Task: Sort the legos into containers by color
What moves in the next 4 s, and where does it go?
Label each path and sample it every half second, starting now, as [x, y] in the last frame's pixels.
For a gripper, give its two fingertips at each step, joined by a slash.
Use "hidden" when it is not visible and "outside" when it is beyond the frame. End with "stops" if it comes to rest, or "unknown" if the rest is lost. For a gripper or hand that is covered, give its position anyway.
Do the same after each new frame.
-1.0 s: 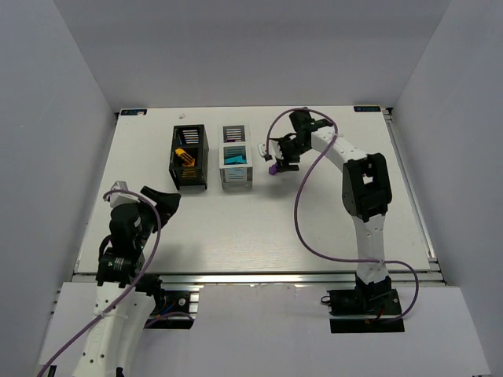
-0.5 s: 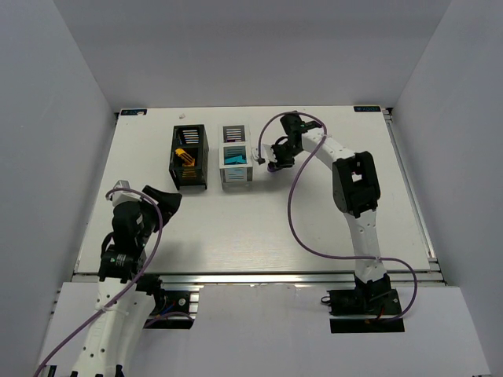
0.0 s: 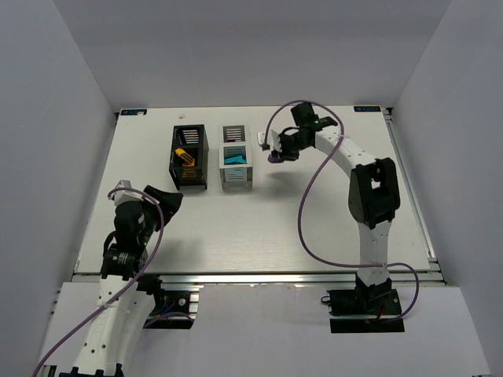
purple lego brick: [275, 158] [246, 130] [233, 125] [233, 136] [235, 140] stops
robot's left gripper: [167, 208]/[180, 194] [168, 207]/[180, 193] [167, 207]/[180, 193] [168, 208]/[180, 193] [168, 208]/[181, 192] [175, 202]/[188, 187] [176, 196]/[189, 183] stops
robot's right gripper: [275, 160]/[275, 155] [246, 120]/[248, 115] [232, 124]/[235, 120] [228, 129]/[239, 114] [249, 128]/[264, 112] [293, 161]/[312, 149] [306, 176]/[329, 168] stops

